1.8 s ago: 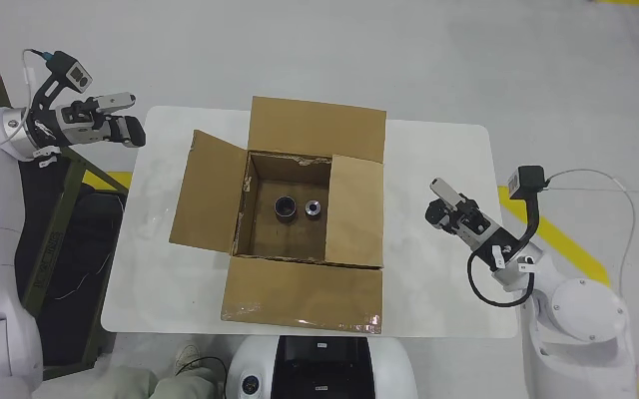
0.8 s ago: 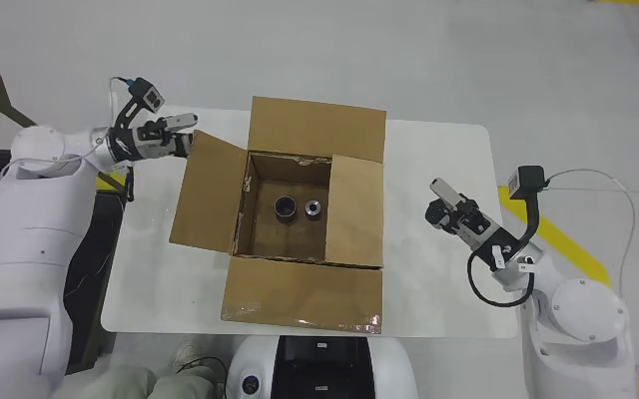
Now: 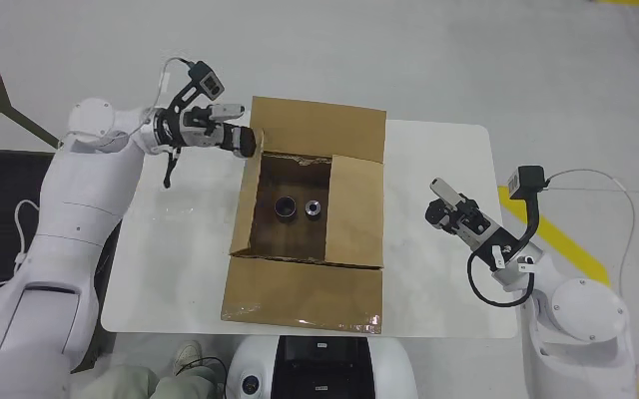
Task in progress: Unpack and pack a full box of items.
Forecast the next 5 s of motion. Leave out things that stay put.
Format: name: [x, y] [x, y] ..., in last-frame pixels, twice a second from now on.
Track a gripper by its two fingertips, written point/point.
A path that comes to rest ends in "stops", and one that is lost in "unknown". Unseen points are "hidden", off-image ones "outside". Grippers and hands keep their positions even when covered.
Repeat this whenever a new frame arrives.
robot's left gripper: [260, 142]/[237, 106] [285, 168]/[284, 153] [286, 175]/[296, 171] [276, 158]/[278, 148] [226, 134]/[219, 119] [207, 127]/[202, 110] stops
robot's right gripper: [435, 181]/[432, 206] [435, 181]/[432, 206] [435, 181]/[432, 206] [435, 181]/[432, 206] [435, 181]/[432, 206] [435, 181]/[432, 206] [435, 181]/[432, 206] [417, 208]/[415, 240] [395, 252]/[403, 280] [373, 275]/[382, 301] [370, 283]/[368, 307]

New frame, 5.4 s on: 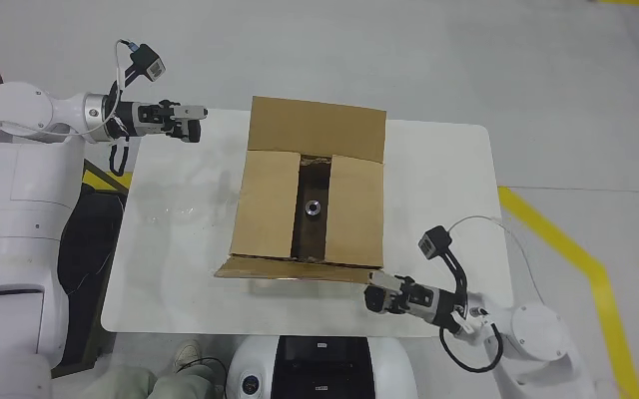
brown cardboard box: [310, 194] [312, 189] [310, 189] [310, 189] [310, 189] [311, 190] [313, 193] [314, 196] [313, 204] [311, 211] [310, 211]
robot's left gripper: [207, 127]/[202, 110] [207, 127]/[202, 110] [207, 127]/[202, 110] [202, 104]/[199, 80] [224, 103]/[227, 74] [247, 113]/[256, 81] [267, 111]/[270, 71] [265, 101]/[241, 53] [265, 128]/[240, 87] [259, 154]/[237, 117] [255, 162]/[236, 126]
robot's right gripper: [372, 274]/[367, 293] [365, 242]/[365, 258] [362, 231]/[365, 251] [362, 231]/[365, 251] [362, 231]/[365, 251] [362, 231]/[365, 251] [362, 231]/[365, 251] [362, 231]/[365, 251] [362, 231]/[365, 251] [362, 231]/[365, 251] [374, 206]/[371, 229]

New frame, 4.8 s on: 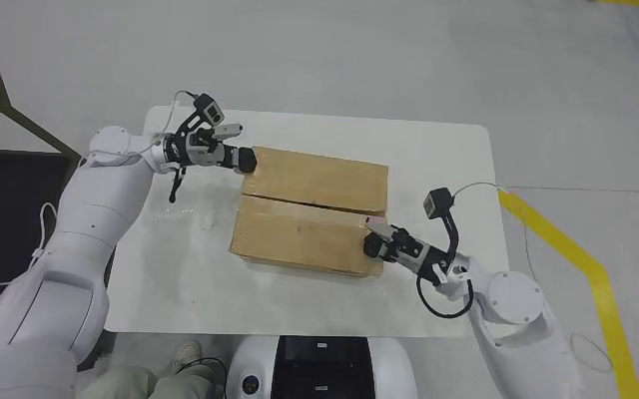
robot's left gripper: [256, 161]/[236, 125] [253, 162]/[233, 126] [236, 147]/[210, 110] [198, 143]/[168, 106] [179, 146]/[149, 110] [171, 149]/[146, 114] [175, 159]/[150, 123] [178, 153]/[136, 115] [197, 190]/[153, 161] [200, 198]/[156, 169] [207, 228]/[162, 199]
robot's right gripper: [368, 219]/[367, 240] [383, 188]/[379, 214] [382, 182]/[382, 214] stops

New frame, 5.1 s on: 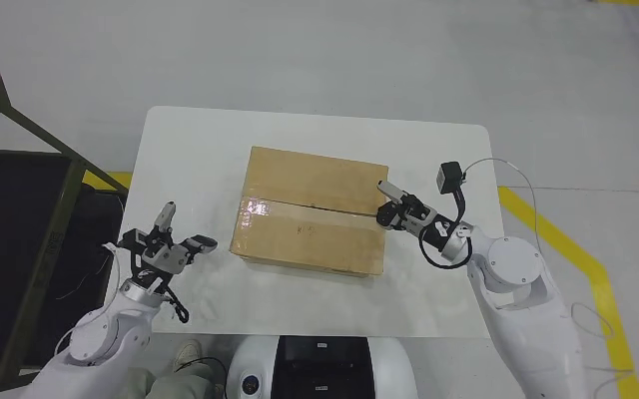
robot's left gripper: [211, 231]/[166, 202] [225, 224]/[187, 196] [236, 213]/[195, 184] [230, 198]/[185, 173] [226, 185]/[172, 168] [235, 176]/[179, 160] [264, 177]/[218, 162] [309, 187]/[280, 176] [342, 197]/[332, 191] [360, 199]/[350, 206] [295, 178]/[271, 193]

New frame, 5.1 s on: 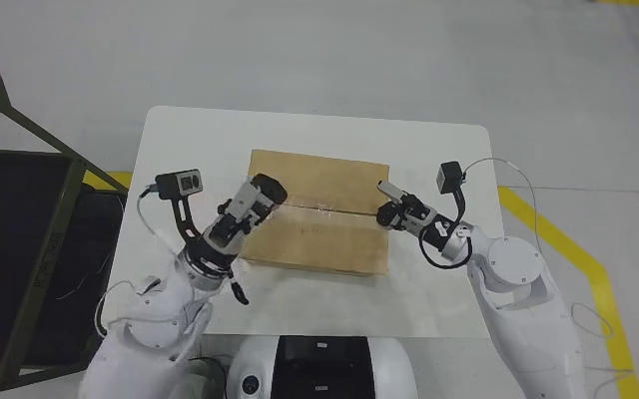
robot's left gripper: [279, 176]/[251, 188] [198, 145]/[160, 134] [160, 134]/[125, 117] [145, 128]/[113, 108] stops
robot's right gripper: [381, 182]/[382, 213] [381, 182]/[382, 213] [381, 182]/[382, 213] [381, 182]/[382, 213] [375, 179]/[376, 209] [337, 169]/[345, 196] [299, 163]/[314, 191] [285, 169]/[301, 195] [225, 170]/[257, 195] [204, 168]/[243, 194] [208, 172]/[248, 200]

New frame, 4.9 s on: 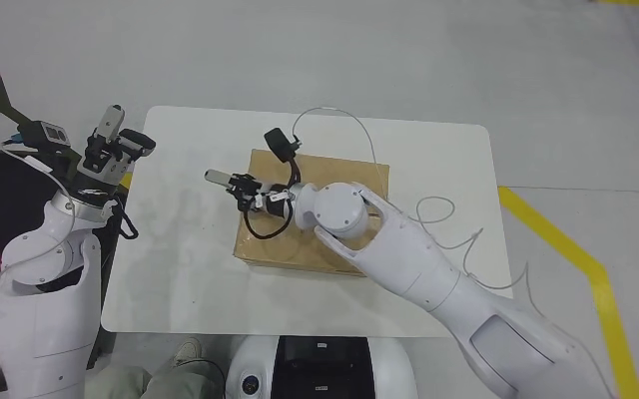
robot's right gripper: [208, 172]/[247, 199] [210, 177]/[251, 204] [232, 174]/[270, 201] [260, 178]/[298, 206] [307, 171]/[340, 206] [347, 171]/[374, 211] [380, 172]/[400, 216] [404, 175]/[417, 220] [421, 169]/[427, 211] [376, 164]/[385, 198] [390, 171]/[396, 207]

